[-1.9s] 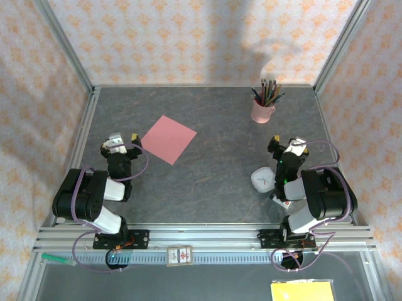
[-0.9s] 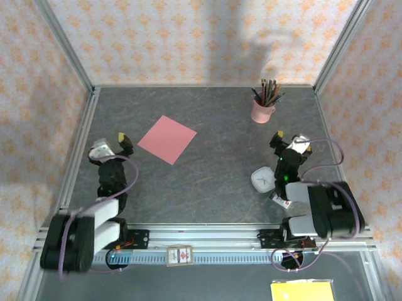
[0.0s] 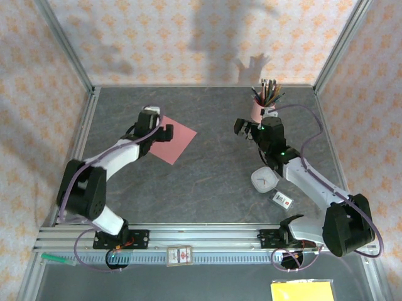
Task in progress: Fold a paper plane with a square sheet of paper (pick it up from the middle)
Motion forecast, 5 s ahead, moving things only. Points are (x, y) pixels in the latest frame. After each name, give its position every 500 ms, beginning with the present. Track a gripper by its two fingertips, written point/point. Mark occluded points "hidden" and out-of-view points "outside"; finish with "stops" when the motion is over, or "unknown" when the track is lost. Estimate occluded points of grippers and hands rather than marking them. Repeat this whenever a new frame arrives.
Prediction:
pink square paper: (168, 139) (168, 139) (168, 140) (168, 142) (168, 142) (169, 143) (170, 144) (170, 144) (170, 144) (171, 144) (182, 144)
robot's left gripper: (145, 127)/(167, 128) (158, 127)/(176, 134) (160, 130)/(178, 138) (161, 134)/(178, 141) (161, 135)/(178, 142) (162, 135)/(178, 142) (162, 137)/(176, 142) (162, 133)/(180, 140) (162, 141)/(179, 148) (164, 141)/(177, 146) (180, 143)/(184, 143)
robot's right gripper: (240, 121)/(260, 126) (239, 124)/(259, 128) (238, 125)/(259, 129) (238, 126)/(259, 130) (239, 128)/(259, 132) (239, 128)/(259, 132) (238, 129)/(259, 133) stops

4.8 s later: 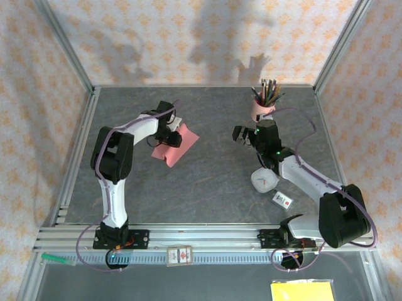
pink square paper: (175, 144) (192, 145) (192, 164) (192, 166) stops
robot's left gripper: (171, 143)/(178, 145) (190, 144)/(192, 143) (189, 163)/(192, 160) (188, 168)/(191, 165) (187, 169)/(190, 166) (186, 170)/(190, 166) (186, 170)/(192, 166) (185, 170)/(190, 168) stops
robot's right gripper: (238, 129)/(258, 134) (229, 129)/(248, 131) (204, 154)/(216, 158) (197, 156)/(206, 160) (197, 154)/(205, 158) (193, 156)/(201, 159) (191, 156)/(198, 158) (189, 154)/(196, 156) (194, 147)/(201, 149) (203, 147)/(211, 148) (205, 150)/(212, 152)

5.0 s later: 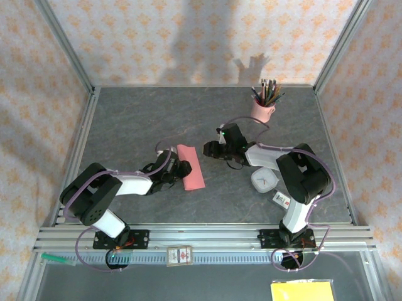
robot's left gripper: (184, 169)/(189, 167) (184, 169)/(189, 167) (184, 169)/(189, 167) (184, 169)/(190, 167) (184, 169)/(190, 167) (184, 169)/(190, 167) (184, 169)/(191, 166) (173, 166)/(184, 161) (190, 156)/(194, 154) (185, 163)/(189, 161) (186, 164)/(189, 162)
robot's right gripper: (205, 151)/(212, 152) (205, 152)/(211, 153) (205, 154)/(208, 154) (201, 161)/(202, 161) (198, 164)/(199, 165) stops

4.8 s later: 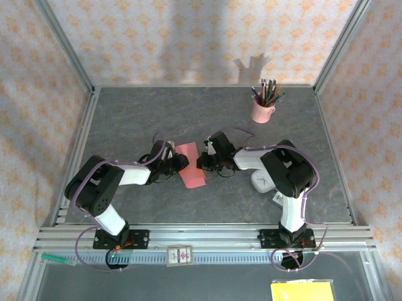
robot's left gripper: (185, 164)/(188, 161) (186, 171)/(189, 169) (188, 171)/(192, 169) (187, 178)/(191, 175) (188, 183)/(192, 180) (188, 181)/(192, 178) (185, 171)/(190, 168) (186, 156)/(191, 152) (185, 152)/(190, 149) (181, 149)/(186, 146) (180, 144)/(185, 141)

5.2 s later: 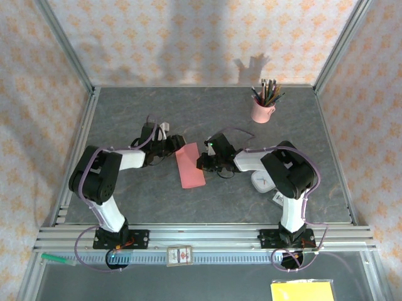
robot's left gripper: (180, 145)/(185, 142) (178, 146)/(183, 143) (184, 152)/(189, 148) (180, 154)/(185, 151) (186, 164)/(191, 161) (182, 165)/(187, 162) (185, 163)/(190, 160) (185, 167)/(189, 164) (187, 172)/(189, 170) stops

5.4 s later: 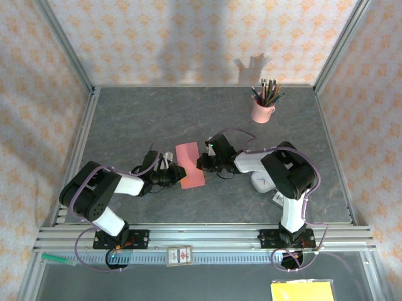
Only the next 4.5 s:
robot's right gripper: (199, 166)/(199, 166) (199, 166)/(199, 166) (204, 167)/(207, 168) (197, 159)/(197, 159) (185, 161)/(185, 161) (182, 161)/(182, 161) (180, 158)/(180, 158) (180, 151)/(180, 151) (176, 142)/(176, 142) (195, 129)/(195, 129)

